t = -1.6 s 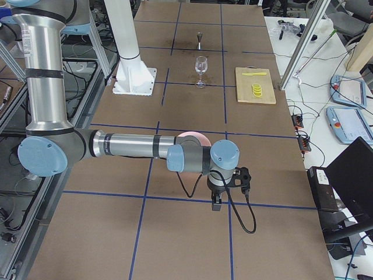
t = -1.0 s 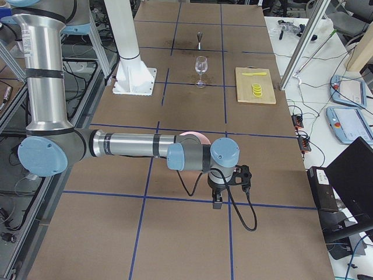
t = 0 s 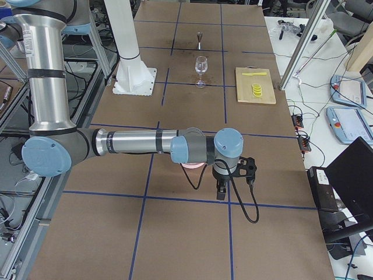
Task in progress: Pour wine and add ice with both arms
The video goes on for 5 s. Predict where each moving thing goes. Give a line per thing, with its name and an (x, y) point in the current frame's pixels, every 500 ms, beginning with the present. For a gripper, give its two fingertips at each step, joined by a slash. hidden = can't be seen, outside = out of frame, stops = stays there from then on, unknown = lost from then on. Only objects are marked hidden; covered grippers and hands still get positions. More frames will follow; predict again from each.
robot's left gripper: outside/(209, 3) (201, 12)/(200, 16) (194, 22)/(195, 26) (192, 27)/(193, 31) (194, 30)/(195, 35) (196, 33)/(196, 39) (197, 35)/(198, 42) (198, 36)/(198, 43) (198, 39)/(198, 46) stops
robot's right gripper: (221, 174)/(220, 195) (222, 170)/(221, 191) (222, 167)/(221, 188) (223, 165)/(222, 186) stops

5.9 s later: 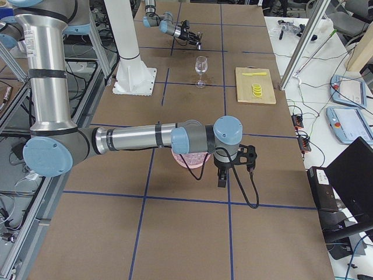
steel jigger: (199, 41) (200, 40) (201, 38) (202, 36) (205, 32) (208, 30) (210, 28) (211, 29) (210, 34) (207, 40) (206, 42)
robot's left gripper: (200, 39)/(201, 43) (201, 40)/(201, 42) (202, 39)/(202, 40) (205, 35)/(205, 37) (209, 29)/(209, 30) (213, 23)/(213, 24) (214, 24)/(214, 25) (214, 29)/(214, 31) (213, 35)/(212, 37) (210, 40)/(209, 42) (209, 42)/(208, 45)
robot's right gripper: (223, 163)/(221, 183) (222, 163)/(221, 183) (221, 159)/(220, 180) (221, 158)/(219, 179) (222, 157)/(221, 177) (222, 156)/(221, 176) (223, 154)/(222, 174) (224, 150)/(223, 169) (224, 139)/(223, 157) (219, 127)/(216, 145) (208, 128)/(205, 145)

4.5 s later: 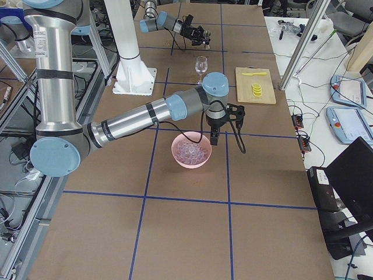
robot's left gripper: (210, 40)/(209, 42) (209, 42)/(208, 45) (208, 45)/(207, 48) (207, 48)/(205, 51) (207, 47)/(206, 50) (209, 45)/(208, 48) (212, 42)/(211, 45) (214, 40)/(212, 42) (213, 39)/(212, 42) (213, 38)/(211, 40) (213, 36)/(211, 39)
robot's right gripper: (219, 127)/(216, 145) (208, 128)/(205, 145) (200, 133)/(197, 149) (199, 133)/(195, 149) (199, 132)/(195, 149) (199, 132)/(195, 148) stops

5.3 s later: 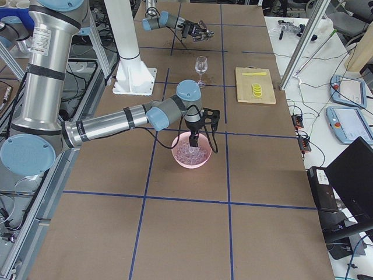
steel jigger: (208, 35) (206, 28) (204, 22) (204, 24) stops
robot's left gripper: (212, 34)/(211, 37) (208, 24)/(207, 27) (207, 20)/(207, 23) (206, 24)/(205, 26) stops
robot's right gripper: (199, 129)/(196, 145) (200, 129)/(196, 145) (200, 129)/(196, 146) (200, 130)/(196, 146) (199, 131)/(196, 147) (197, 132)/(194, 148) (191, 136)/(189, 151) (187, 137)/(189, 151) (187, 141)/(191, 153) (188, 143)/(192, 153) (188, 145)/(192, 154)

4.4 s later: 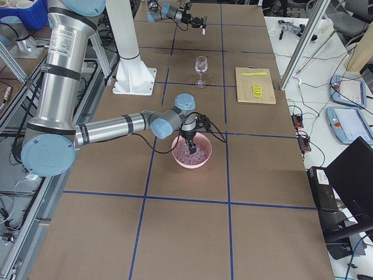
steel jigger: (204, 25) (204, 26) (204, 26) (204, 26) (204, 28) (204, 29) (203, 32) (203, 35) (203, 37) stops
clear ice cube: (194, 150) (194, 150) (194, 150) (194, 150) (196, 146) (199, 141) (201, 133) (202, 123) (204, 116) (206, 111) (207, 100)
robot's left gripper: (206, 26)/(206, 27) (206, 26)/(206, 27) (206, 26)/(205, 28) (206, 26)/(205, 28) (206, 27)/(205, 29) (205, 30)/(205, 31) (206, 32)/(206, 33) (205, 34)/(205, 35) (205, 37)/(204, 39) stops
robot's right gripper: (187, 143)/(192, 153) (188, 145)/(192, 153) (188, 146)/(191, 154) (188, 149)/(190, 152) (192, 145)/(193, 149) (197, 138)/(198, 142) (198, 130)/(199, 134) (199, 121)/(200, 126) (202, 114)/(203, 118) (205, 108)/(205, 113) (207, 100)/(208, 104)

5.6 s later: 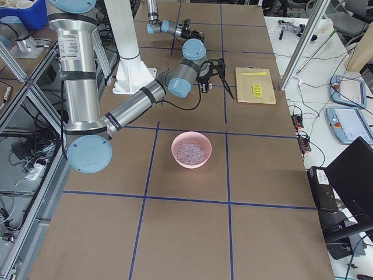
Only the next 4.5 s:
clear ice cube: (209, 87) (207, 76) (205, 68) (203, 64) (201, 59) (201, 57) (201, 58) (201, 59) (201, 62) (201, 67)
robot's left gripper: (204, 38)/(203, 42) (202, 37)/(200, 44) (198, 35)/(195, 41) (192, 35)/(189, 40) (186, 32)/(182, 37) (183, 29)/(179, 34) (182, 25)/(179, 30) (183, 24)/(180, 29) (185, 20)/(182, 25) (196, 10)/(192, 16)
robot's right gripper: (207, 83)/(207, 87) (204, 73)/(205, 78) (203, 65)/(203, 69) (200, 63)/(200, 67) (199, 56)/(199, 60) (200, 54)/(200, 57) (198, 55)/(198, 58) (200, 52)/(199, 59) (200, 47)/(199, 60) (204, 58)/(203, 70)

